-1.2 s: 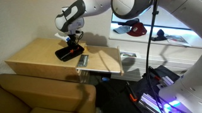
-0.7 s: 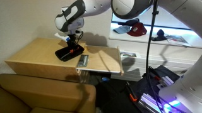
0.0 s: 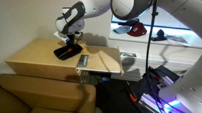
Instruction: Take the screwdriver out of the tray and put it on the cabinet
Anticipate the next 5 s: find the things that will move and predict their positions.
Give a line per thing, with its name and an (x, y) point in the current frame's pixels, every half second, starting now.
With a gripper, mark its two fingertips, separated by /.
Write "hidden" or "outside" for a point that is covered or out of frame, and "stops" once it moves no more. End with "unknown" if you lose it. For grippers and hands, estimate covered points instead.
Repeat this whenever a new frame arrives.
orange-handled screwdriver: (67, 52) (64, 51) (67, 46) (73, 41) (82, 40) (84, 40) (80, 40) (70, 40) (66, 51) (65, 53) (64, 46)
black plastic tray: (68, 52) (66, 52) (66, 51) (67, 50) (69, 47) (70, 45) (68, 45) (67, 46) (66, 48) stops
gripper: (73, 51)/(71, 50) (70, 50)/(68, 48) (72, 46)/(69, 44) (73, 41)/(72, 39) (86, 41)/(85, 39) (86, 42)/(85, 41) (83, 43)/(83, 41) (71, 40)/(70, 39) (70, 56)/(69, 55) (73, 57)/(70, 56) (70, 45)/(68, 44)

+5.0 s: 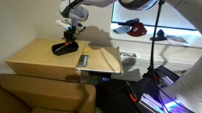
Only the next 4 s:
orange-handled screwdriver: (64, 46) (71, 44) (70, 42) (57, 37) (46, 42) (50, 53) (57, 61) stops
black plastic tray: (65, 48) (69, 46) (69, 45) (68, 45) stops
gripper: (70, 45)/(68, 44) (76, 47)/(74, 45) (75, 42)/(74, 40) (61, 36)/(60, 33) (51, 42)/(49, 39) (59, 56)/(56, 54) (63, 60)/(61, 59) (64, 62)/(58, 59) (56, 56)/(49, 51)

